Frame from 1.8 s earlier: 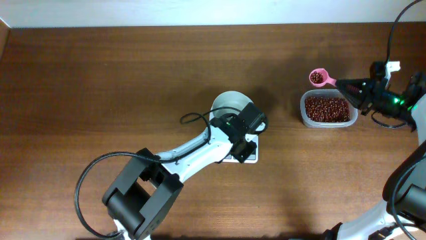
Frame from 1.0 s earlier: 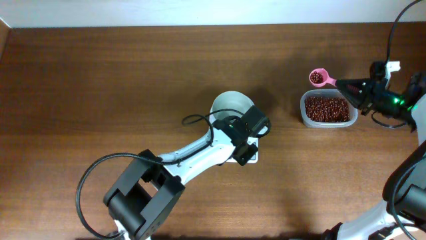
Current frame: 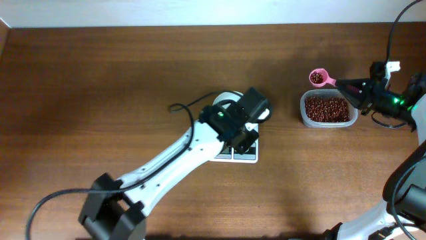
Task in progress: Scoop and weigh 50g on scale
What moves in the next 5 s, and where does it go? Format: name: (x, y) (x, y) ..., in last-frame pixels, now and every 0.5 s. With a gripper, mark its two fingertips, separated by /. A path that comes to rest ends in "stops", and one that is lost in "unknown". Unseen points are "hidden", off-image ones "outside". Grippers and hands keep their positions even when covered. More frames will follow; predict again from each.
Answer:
pink measuring scoop: (324, 79) (323, 82) (323, 84) (320, 84) (311, 85) (305, 90) (300, 96) (294, 98) (277, 100) (256, 101) (254, 97)
robot's left gripper: (241, 134)/(241, 134) (244, 154)/(244, 154) (238, 150)/(238, 150) (237, 147)/(237, 147) (176, 116)/(190, 121) (178, 126)/(203, 152) (167, 122)/(190, 153) (166, 120)/(188, 150) stops
robot's right gripper: (336, 83)/(336, 83) (334, 87)/(334, 87) (334, 88)/(334, 88) (334, 88)/(334, 88) (318, 87)/(318, 87) (317, 90)/(317, 90) (315, 98)/(314, 98) (305, 99)/(305, 99) (287, 101)/(287, 101) (263, 99)/(263, 99) (263, 97)/(263, 97)

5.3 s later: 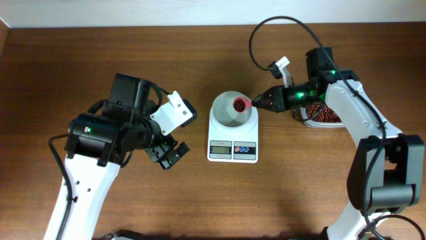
pink measuring scoop: (246, 104) (248, 103) (248, 103) (246, 103) (244, 103) (238, 107) (237, 109) (237, 108) (237, 105) (236, 107) (242, 99)
robot's right gripper: (254, 103)/(254, 103) (256, 102)/(256, 102) (256, 101)/(256, 101) (253, 100)/(253, 100) (252, 103)/(252, 103) (248, 106)/(248, 106) (245, 109)/(245, 109) (242, 107)/(243, 107) (242, 107)/(242, 107) (242, 108)/(242, 108) (248, 101)/(248, 100)

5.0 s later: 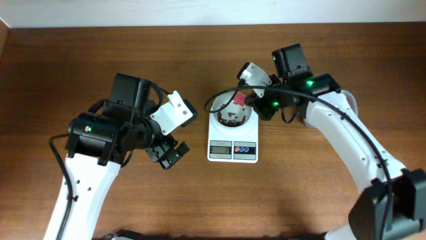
pink measuring scoop: (242, 99) (298, 85) (326, 100) (327, 107) (337, 105) (324, 102) (295, 98) (257, 103) (244, 99) (245, 96) (242, 99)
robot's right gripper: (248, 101)/(248, 100) (322, 89)/(322, 89) (326, 106)/(326, 106) (323, 109)/(323, 109) (340, 107)/(340, 107) (347, 103)/(347, 103) (311, 96)/(311, 96) (261, 103)/(261, 103) (254, 99)/(254, 99) (254, 95)/(254, 95) (251, 98)/(251, 98)

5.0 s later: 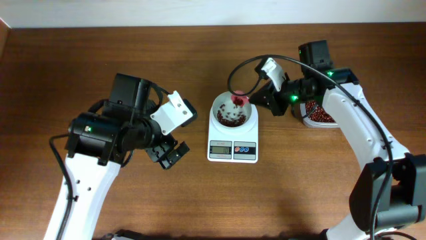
pink measuring scoop: (242, 99) (242, 101) (242, 101) (242, 100) (283, 85) hidden hidden hidden (324, 115) (330, 112) (336, 110)
robot's right gripper: (251, 99)/(251, 99) (250, 101)/(250, 101) (250, 101)/(250, 101) (249, 102)/(250, 102) (300, 91)/(300, 91) (345, 102)/(345, 102) (334, 116)/(335, 116) (328, 119)/(328, 119) (320, 118)/(320, 118) (326, 117)/(326, 117) (343, 112)/(343, 112)

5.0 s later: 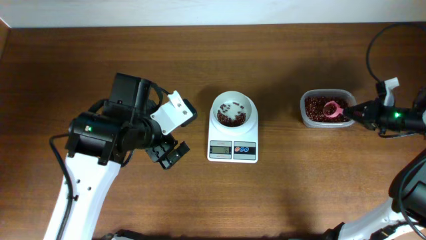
pink measuring scoop: (336, 110) (317, 104) (297, 98) (270, 97) (251, 99) (242, 101) (241, 98) (269, 84) (300, 85) (319, 100) (326, 107)
robot's right gripper: (344, 112)/(344, 112) (346, 105)/(346, 105) (327, 96)/(327, 96) (279, 100)/(279, 100) (262, 99)/(262, 99) (251, 103)/(251, 103) (245, 103)/(245, 102) (245, 101)/(245, 100) (353, 99)/(354, 99) (334, 107)/(335, 107) (328, 109)/(328, 109)

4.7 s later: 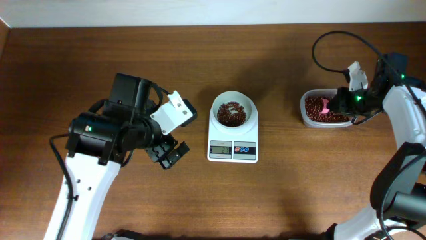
pink measuring scoop: (327, 106) (326, 107) (324, 106) (333, 100) (327, 94) (263, 102) (240, 105) (239, 107) hidden hidden hidden
robot's right gripper: (328, 106)/(328, 106) (330, 107)/(330, 108) (329, 106)/(329, 106) (349, 106)/(350, 106) (342, 96)/(342, 96) (269, 102)/(269, 102) (248, 103)/(249, 103) (252, 104)/(252, 104) (245, 105)/(245, 105) (256, 88)/(257, 88) (354, 95)/(354, 95)

